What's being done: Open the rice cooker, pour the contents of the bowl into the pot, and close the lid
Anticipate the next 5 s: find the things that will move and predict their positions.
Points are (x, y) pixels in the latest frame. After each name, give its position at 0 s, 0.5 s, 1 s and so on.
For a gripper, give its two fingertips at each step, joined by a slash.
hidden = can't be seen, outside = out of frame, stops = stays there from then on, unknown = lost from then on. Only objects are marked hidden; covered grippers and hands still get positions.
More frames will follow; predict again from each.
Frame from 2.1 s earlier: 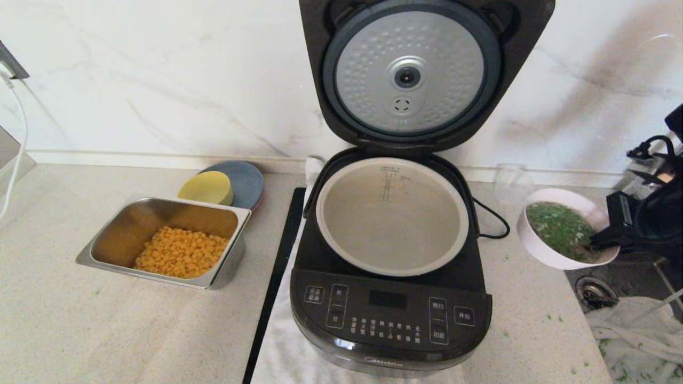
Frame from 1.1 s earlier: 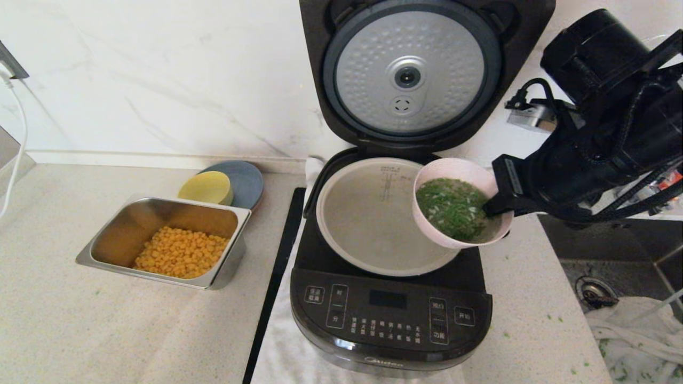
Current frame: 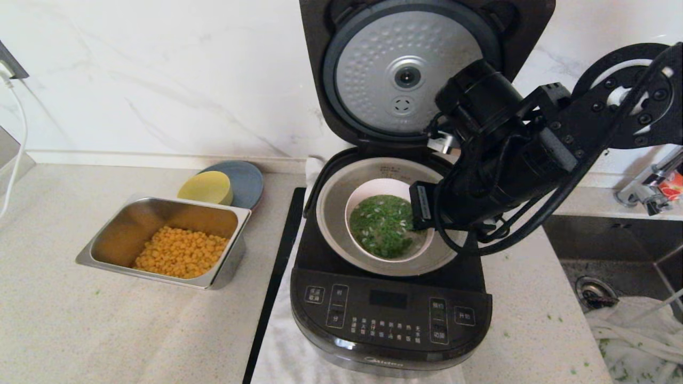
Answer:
pink bowl: (390, 221) (388, 203) (385, 202) (386, 192) (383, 170) (379, 166) (374, 168) (426, 183) (488, 200) (549, 217) (654, 238)
chopped green herbs in water: (384, 226) (382, 209) (376, 215) (377, 225) (381, 230) (382, 232) (381, 235) stops
black robot gripper: (411, 224)/(419, 229) (406, 208)/(414, 213) (400, 206)/(408, 211) (400, 197)/(408, 201) (404, 173)/(413, 178) (402, 167)/(411, 171) (398, 167)/(406, 172) (447, 187)/(456, 192) (505, 210)/(513, 215) (563, 232)/(571, 238) outside

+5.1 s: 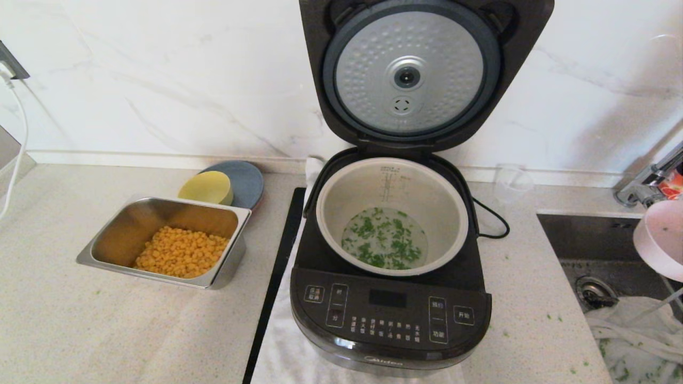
pink bowl: (682, 243) hidden hidden hidden hidden hidden (682, 275) (635, 260) (581, 242) (512, 234) (443, 225)
black robot gripper: outside outside outside outside outside outside outside outside (596, 259)/(604, 267) (528, 247)/(537, 254) (461, 235)/(470, 241)

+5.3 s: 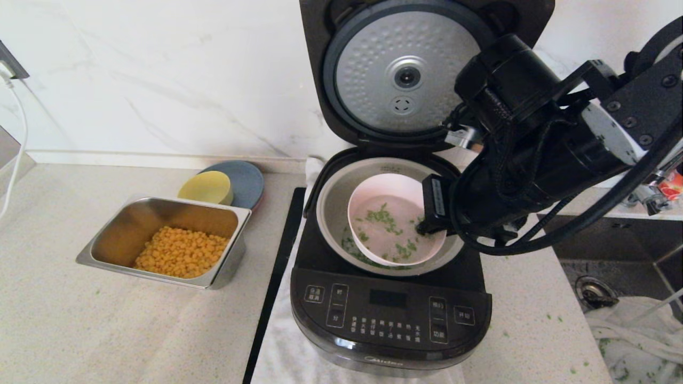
pink bowl: (397, 220) (382, 210) (391, 186) (389, 173) (379, 160) (380, 142) (379, 143) (386, 142) (470, 166) (570, 199) (670, 231)
black robot gripper: (416, 227)/(425, 233) (401, 214)/(410, 218) (407, 188)/(415, 193) (405, 175)/(413, 179) (397, 162)/(406, 166) (403, 143)/(412, 146) (403, 142)/(412, 145) (415, 133)/(423, 138) outside outside outside

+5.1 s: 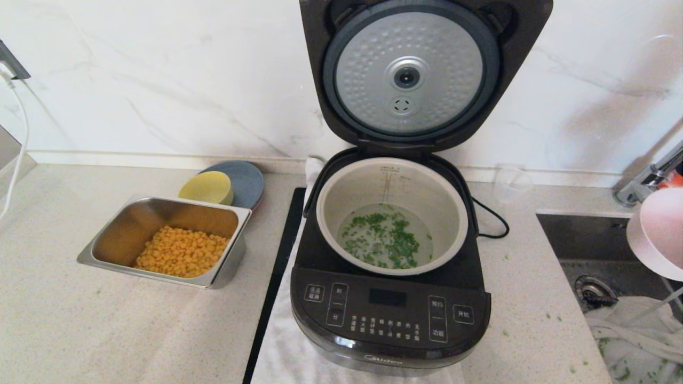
pink bowl: (682, 236) hidden hidden hidden hidden hidden hidden hidden (620, 225) (539, 182) (442, 184)
black robot gripper: outside outside outside outside outside outside outside outside (637, 243)/(646, 251) (554, 197)/(563, 205) (460, 195)/(468, 202)

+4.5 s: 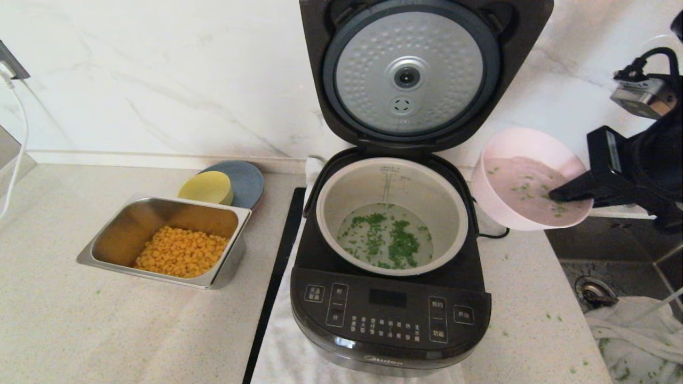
pink bowl: (534, 179) (435, 184) (399, 187) (391, 183) (383, 174) (374, 159) (372, 146) (373, 138) (371, 157) (398, 147) (467, 153)
black robot gripper: (549, 194)/(557, 202) (453, 195)/(462, 202) (416, 192)/(425, 197) (405, 184)/(414, 189) (399, 175)/(407, 179) (393, 161)/(402, 165) (396, 146)/(405, 150) (402, 134)/(410, 137) (399, 152)/(408, 155) (429, 136)/(439, 140) (496, 139)/(507, 143)

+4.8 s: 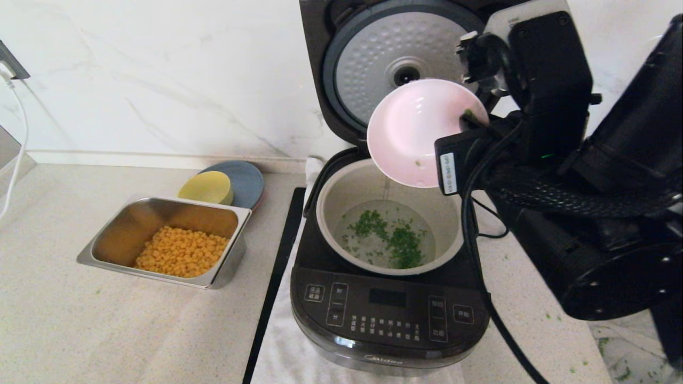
pink bowl: (428, 133) (526, 184) (598, 257) (581, 319) (558, 330) (548, 329) (541, 327) stops
black robot gripper: (462, 117)/(473, 121) (546, 173)/(558, 177) (613, 255)/(623, 261) (594, 322)/(603, 328) (569, 338)/(577, 343) (557, 338)/(566, 343) (549, 335)/(557, 342) (546, 311)/(569, 330) (602, 288)/(619, 306) outside outside

